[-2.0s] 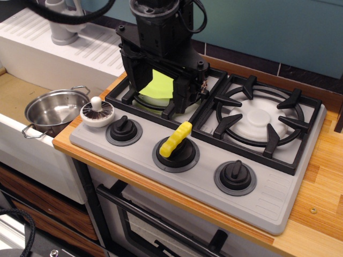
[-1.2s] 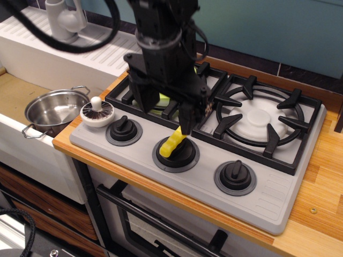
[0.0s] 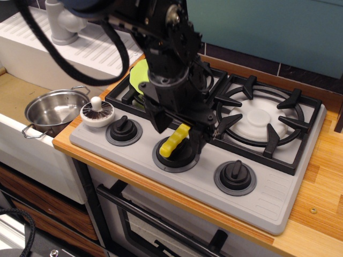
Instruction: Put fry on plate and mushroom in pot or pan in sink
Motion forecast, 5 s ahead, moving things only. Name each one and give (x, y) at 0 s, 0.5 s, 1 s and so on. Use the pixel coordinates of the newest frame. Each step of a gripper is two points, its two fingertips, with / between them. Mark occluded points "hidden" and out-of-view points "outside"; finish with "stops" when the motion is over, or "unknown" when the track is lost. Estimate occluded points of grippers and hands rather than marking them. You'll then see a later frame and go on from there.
yellow crinkle fry: (176, 139) (176, 139) (176, 139) (177, 139) (183, 140) (180, 116) (176, 91) (167, 72) (160, 72) (155, 72) (159, 75)
black robot gripper: (162, 130)/(196, 152) (164, 135)/(196, 156) (163, 139)/(193, 159) (159, 141)/(184, 157) (171, 146)/(183, 153) (167, 119)/(179, 127) (163, 93)/(175, 101) (153, 72)/(166, 80) (146, 69)/(160, 80) (140, 68)/(157, 80) (138, 69)/(162, 87)

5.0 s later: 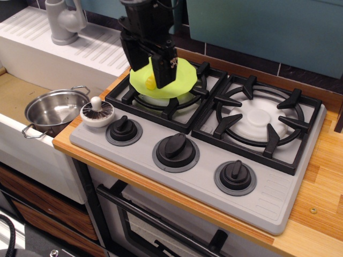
white toy mushroom: (98, 113) (98, 113) (98, 113) (98, 113) (98, 113) (98, 113) (98, 113) (96, 113) (95, 112) (77, 94) (59, 76)
black robot gripper: (138, 69)/(162, 87) (124, 58)/(147, 77) (122, 58)/(145, 78) (104, 57)/(129, 80) (88, 68)/(115, 92) (77, 76)/(106, 98) (69, 85)/(95, 102) (79, 92)/(97, 103) (88, 100)/(98, 104) (69, 79)/(79, 85) (50, 58)/(59, 65)

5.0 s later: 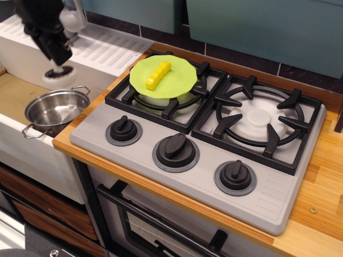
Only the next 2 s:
white toy mushroom: (59, 76) (56, 87) (56, 98) (64, 99) (56, 102)
black robot gripper: (50, 58)/(59, 65) (45, 72)/(55, 78) (45, 82)/(55, 89) (40, 72)/(60, 84) (33, 56)/(58, 73)

